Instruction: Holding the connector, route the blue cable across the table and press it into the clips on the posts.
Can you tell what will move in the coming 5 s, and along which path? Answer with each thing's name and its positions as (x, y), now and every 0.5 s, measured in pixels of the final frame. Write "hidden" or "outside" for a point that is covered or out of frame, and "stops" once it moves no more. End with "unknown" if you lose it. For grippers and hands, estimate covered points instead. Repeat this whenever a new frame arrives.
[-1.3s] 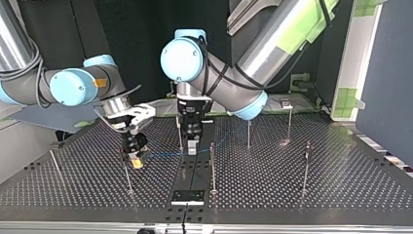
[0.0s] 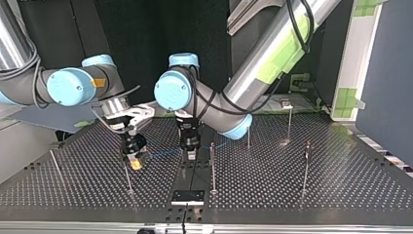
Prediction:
blue cable with connector: (215, 143) (215, 140) (215, 137) (215, 134) (217, 130) (217, 128) (217, 128) (217, 129) (216, 129) (214, 130) (212, 131)
robot's left gripper: (192, 157) (195, 152) (197, 138) (199, 129) (197, 116) (194, 116) (192, 112) (190, 118) (194, 125) (199, 133) (196, 132)
robot's right gripper: (142, 160) (144, 159) (150, 147) (154, 132) (156, 122) (159, 115) (155, 115) (151, 117) (147, 120) (140, 124) (133, 126)

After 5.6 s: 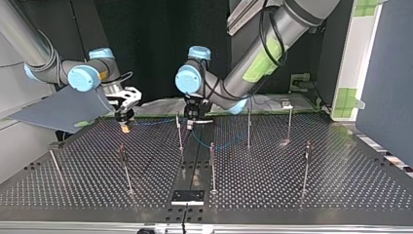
blue cable with connector: (209, 130) (208, 129) (207, 129) (206, 129) (206, 129) (206, 129) (205, 129) (204, 129) (202, 129) (200, 128) (198, 127)
robot's left gripper: (191, 124) (180, 111) (162, 98) (160, 98) (156, 107) (154, 123) (159, 123) (155, 126) (156, 127) (151, 132) (147, 139)
robot's right gripper: (130, 126) (129, 126) (123, 128) (121, 129) (121, 129) (121, 129) (120, 129) (118, 130) (112, 137) (103, 142) (98, 145)

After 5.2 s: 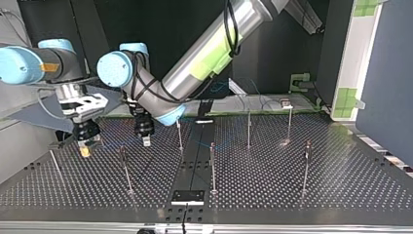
robot's left gripper: (147, 144) (151, 156) (161, 167) (159, 165) (153, 159) (149, 149) (142, 127) (141, 126) (138, 126) (143, 126) (150, 119)
robot's right gripper: (94, 148) (87, 152) (81, 155) (76, 157) (76, 156) (77, 156) (78, 156) (80, 155) (82, 154) stops

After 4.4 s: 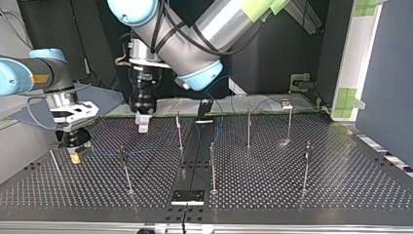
robot's left gripper: (142, 127) (148, 121) (156, 110) (165, 101) (174, 91) (183, 82) (192, 73) (201, 63) (211, 53) (221, 42) (222, 41)

